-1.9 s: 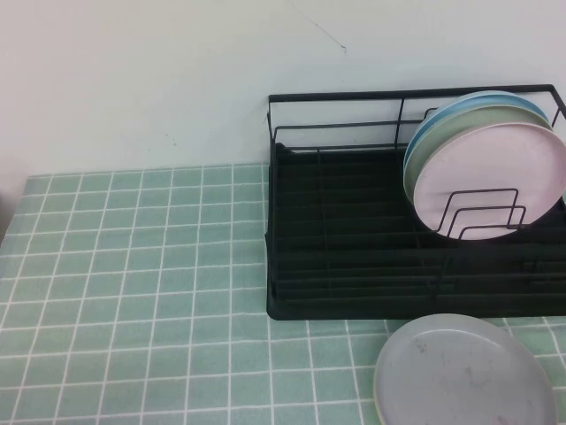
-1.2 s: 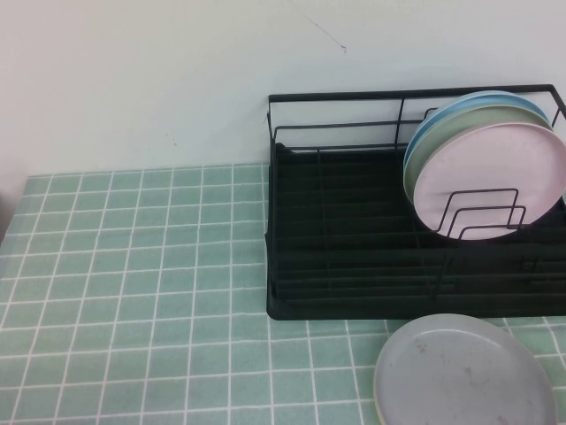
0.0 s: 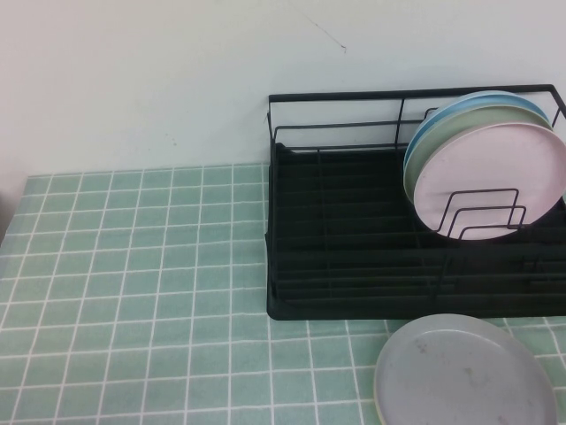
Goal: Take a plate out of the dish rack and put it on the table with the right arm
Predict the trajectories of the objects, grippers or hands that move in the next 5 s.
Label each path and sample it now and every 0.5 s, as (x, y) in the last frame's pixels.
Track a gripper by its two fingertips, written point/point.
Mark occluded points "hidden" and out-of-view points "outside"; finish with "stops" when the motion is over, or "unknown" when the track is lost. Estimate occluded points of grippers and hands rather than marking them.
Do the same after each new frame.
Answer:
pink plate: (491, 182) (491, 182) (491, 182) (491, 182) (491, 182) (491, 182) (491, 182) (491, 182) (493, 168) (512, 103) (529, 138)
robot gripper: outside outside outside (522, 156)/(539, 117) (519, 157)/(532, 117) (518, 155)/(529, 117) (518, 144)/(526, 116) (519, 138)/(527, 118) (530, 120)/(535, 107) (562, 51)/(564, 47) outside

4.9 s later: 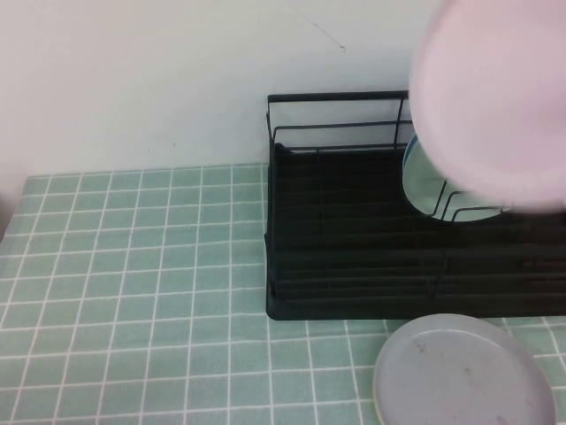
pink plate: (531, 84) (522, 353) (497, 363) (474, 369) (470, 372) (468, 379) (466, 385) stops
robot gripper: outside outside outside (544, 369)/(552, 373) (533, 363)/(543, 368) outside outside outside outside outside outside

